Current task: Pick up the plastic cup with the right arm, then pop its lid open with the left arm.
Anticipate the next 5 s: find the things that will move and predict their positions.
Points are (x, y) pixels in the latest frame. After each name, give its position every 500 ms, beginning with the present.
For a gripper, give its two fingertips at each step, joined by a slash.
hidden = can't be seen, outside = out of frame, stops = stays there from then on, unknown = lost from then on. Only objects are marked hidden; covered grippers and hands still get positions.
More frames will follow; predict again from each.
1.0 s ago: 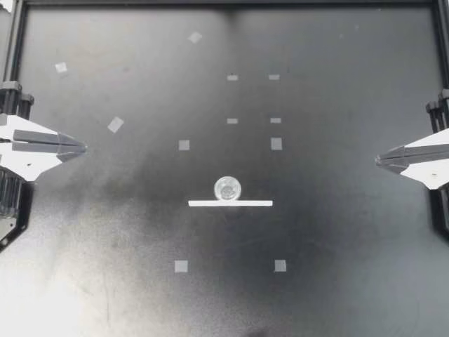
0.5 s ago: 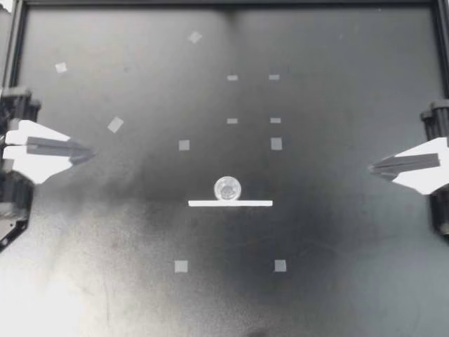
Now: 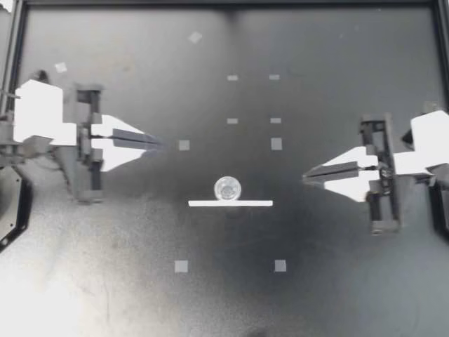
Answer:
clear plastic cup: (227, 189) (227, 189) (227, 189) (227, 189) (227, 189) (227, 188) (229, 193) (229, 193) (228, 194) (240, 191) (248, 179)
clear plastic lid: (227, 188) (227, 188) (227, 188) (227, 188) (227, 188) (224, 188) (222, 193) (222, 194) (221, 194) (234, 190) (246, 178)
robot's left gripper: (150, 142)/(150, 142) (195, 159)/(195, 159) (205, 165)/(205, 165) (212, 174)/(212, 174) (215, 184)/(215, 184) (214, 186)/(214, 186) (213, 188)/(213, 188) (213, 188)/(213, 188) (214, 188)/(214, 188) (200, 169)/(200, 170) (173, 148)/(165, 158)
robot's right gripper: (311, 178)/(311, 171) (275, 198)/(276, 165) (249, 209)/(255, 165) (242, 207)/(249, 165) (234, 208)/(241, 167) (229, 208)/(237, 167) (229, 210)/(235, 171) (235, 210)/(238, 180) (237, 206)/(239, 187) (240, 201)/(240, 184) (261, 188)/(261, 168)

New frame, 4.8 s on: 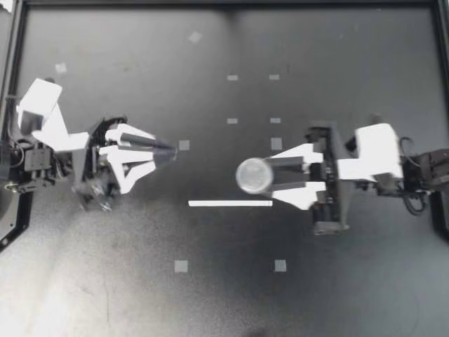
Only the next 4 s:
clear plastic cup: (255, 176) (238, 183) (225, 189) (231, 190) (239, 188) (243, 185) (245, 188) stops
clear plastic lid: (253, 176) (237, 182) (225, 188) (243, 218) (273, 280) (285, 309) stops
robot's left gripper: (165, 146)/(163, 156) (191, 168)/(181, 169) (205, 180)/(196, 181) (203, 180)/(194, 182) (199, 176)/(187, 188) (199, 171)/(195, 203) (198, 167)/(194, 201) stops
robot's right gripper: (262, 186)/(261, 166) (235, 193)/(235, 173) (231, 196)/(230, 176) (232, 198)/(231, 179) (241, 197)/(240, 179) (246, 197)/(244, 178) (246, 200)/(244, 181) stops

